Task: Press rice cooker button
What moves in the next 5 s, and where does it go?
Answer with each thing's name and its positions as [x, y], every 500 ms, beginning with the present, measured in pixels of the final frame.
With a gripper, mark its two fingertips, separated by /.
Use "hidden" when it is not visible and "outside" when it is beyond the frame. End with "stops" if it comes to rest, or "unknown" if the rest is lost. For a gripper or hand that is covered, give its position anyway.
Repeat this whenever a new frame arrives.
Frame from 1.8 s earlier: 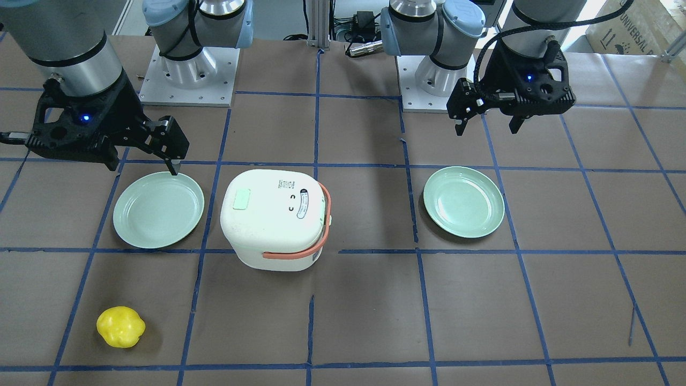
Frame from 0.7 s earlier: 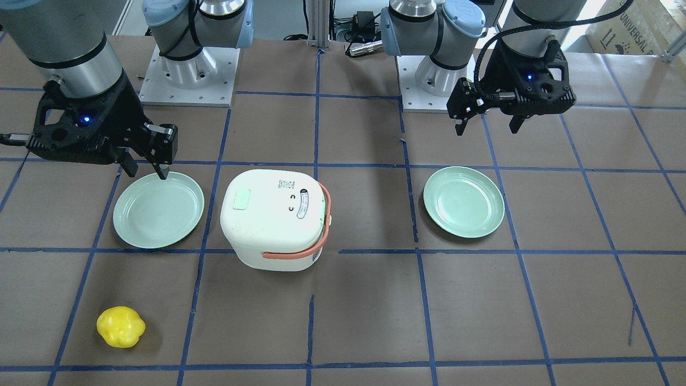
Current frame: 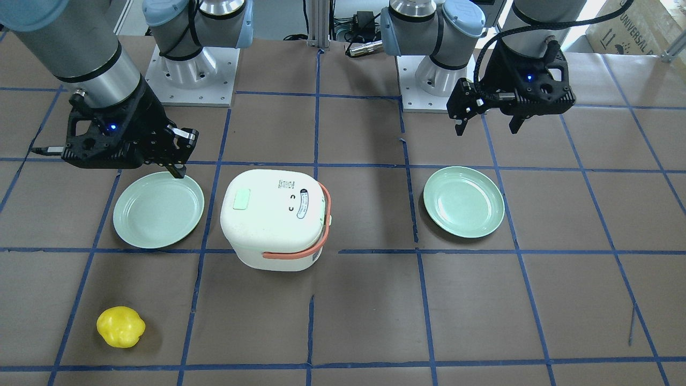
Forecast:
robot's right gripper: [198, 176]/[198, 176] [216, 189]/[216, 189] [233, 201]/[232, 201] [242, 207]/[242, 207] stops

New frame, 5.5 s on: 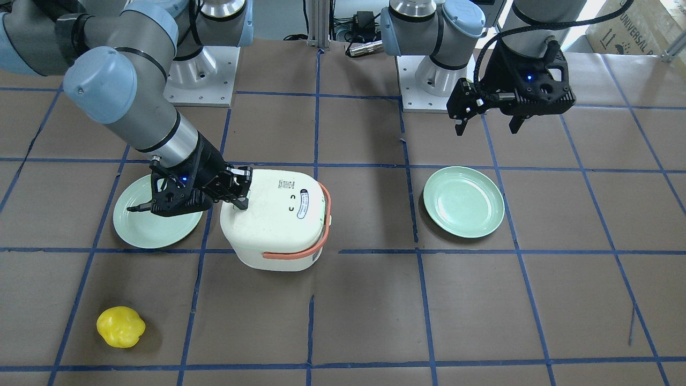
white rice cooker lid: [273, 208] [272, 206] [278, 198] [285, 190] [299, 187] [313, 184] stops
robot's right gripper: [245, 204]/[245, 204] [243, 198]/[243, 198] [240, 186]/[239, 187] [226, 174]/[198, 178] [209, 160]/[154, 162] [185, 153]/[128, 150] [169, 159]/[110, 152] [180, 175]/[122, 171] [188, 165]/[132, 162] stops

